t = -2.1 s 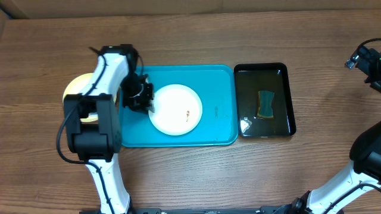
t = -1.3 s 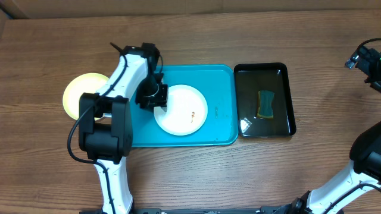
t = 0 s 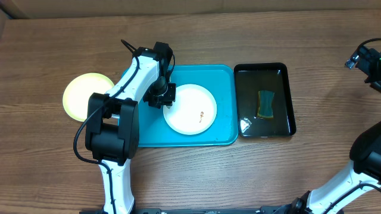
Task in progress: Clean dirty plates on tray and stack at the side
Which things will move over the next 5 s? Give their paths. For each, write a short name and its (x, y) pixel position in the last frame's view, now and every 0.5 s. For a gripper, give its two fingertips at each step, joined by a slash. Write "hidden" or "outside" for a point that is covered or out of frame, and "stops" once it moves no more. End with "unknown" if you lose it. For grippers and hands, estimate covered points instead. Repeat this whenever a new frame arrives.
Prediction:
white plate: (190, 109) (190, 109) (190, 109) (190, 109) (190, 109) (190, 109) (191, 109) (192, 105) (191, 102) stops
green and yellow sponge: (266, 104) (266, 104) (266, 104) (266, 105) (264, 106) (263, 108) (262, 107) (262, 111) (265, 113) (266, 111) (267, 110)
robot's left gripper: (161, 107)/(169, 107) (161, 107)/(169, 106) (161, 107)/(172, 106) (161, 106)/(173, 105) (161, 106)/(173, 105) (162, 106)/(172, 105) (164, 105)/(171, 104) (169, 105)/(169, 105) (165, 104)/(166, 104) (164, 104)/(176, 103) (166, 108)/(178, 106)
robot's right gripper: (347, 66)/(372, 86) (339, 61)/(358, 83) (279, 79)/(301, 91) (264, 102)/(287, 107) (263, 111)/(268, 112) (261, 110)/(264, 111) (255, 106)/(266, 111) (262, 111)/(262, 111) (265, 112)/(265, 112) (271, 106)/(271, 106) (273, 106)/(273, 106)

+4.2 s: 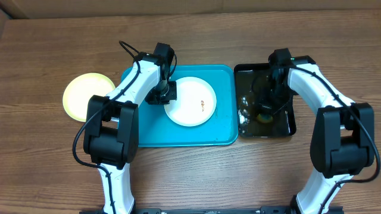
white plate: (189, 102) (192, 102) (194, 102) stops
green and yellow sponge: (266, 112) (266, 111) (267, 110) (265, 106) (225, 94) (215, 102) (214, 103) (212, 95) (217, 91) (252, 101) (267, 103)
robot's left gripper: (165, 103)/(166, 103) (168, 102)/(168, 101) (169, 107)/(173, 106) (172, 107)/(175, 107) (173, 107)/(176, 107) (172, 107)/(176, 107) (172, 108)/(176, 107) (172, 108)/(176, 107) (172, 108)/(176, 108) (171, 108)/(177, 108) (168, 109)/(179, 108)
robot's right gripper: (266, 113)/(267, 113) (272, 105)/(273, 105) (272, 106)/(272, 106) (265, 106)/(265, 106) (224, 90)/(224, 90) (220, 101)/(220, 101) (217, 105)/(217, 105) (199, 109)/(199, 109) (227, 87)/(227, 87) (267, 98)/(268, 98) (256, 94)/(282, 103)

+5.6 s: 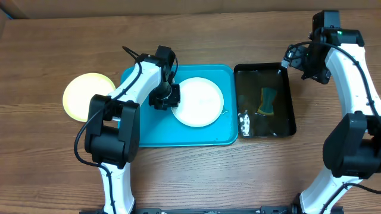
white plate: (197, 102) (195, 105) (198, 93) (213, 86) (240, 88) (251, 87) (256, 85) (242, 85) (189, 75) (122, 82) (84, 93)
robot's left gripper: (168, 109)/(175, 108) (170, 109)/(170, 109) (164, 88)/(164, 88) (187, 86)/(187, 86) (212, 87)/(212, 87) (227, 85)/(227, 85) (235, 86)/(235, 86) (219, 84)/(220, 84) (164, 77)/(164, 77) (78, 102)/(78, 102) (61, 109)/(61, 109)

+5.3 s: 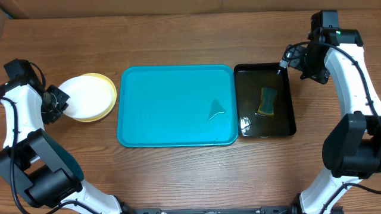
robot's left gripper: (62, 113)/(65, 109) (62, 116)/(81, 95) (65, 114)/(84, 93) stops
robot's right gripper: (284, 66)/(311, 78) (284, 66)/(311, 78) (284, 65)/(311, 78) (279, 54)/(308, 65) (263, 45)/(301, 46) (322, 97)/(358, 90) (319, 126)/(352, 113) (296, 115)/(326, 111) (283, 119)/(312, 120) stops

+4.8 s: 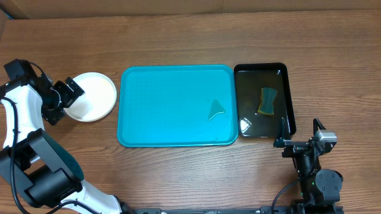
robot's left gripper: (65, 114)/(84, 93) (65, 114)/(84, 93) (65, 114)/(84, 93) (59, 85)/(86, 67) (92, 89)/(131, 88) (88, 144)/(126, 140) (73, 120)/(113, 117) (90, 117)/(124, 116) (101, 123)/(133, 121) (103, 126)/(136, 125) (103, 126)/(136, 125)

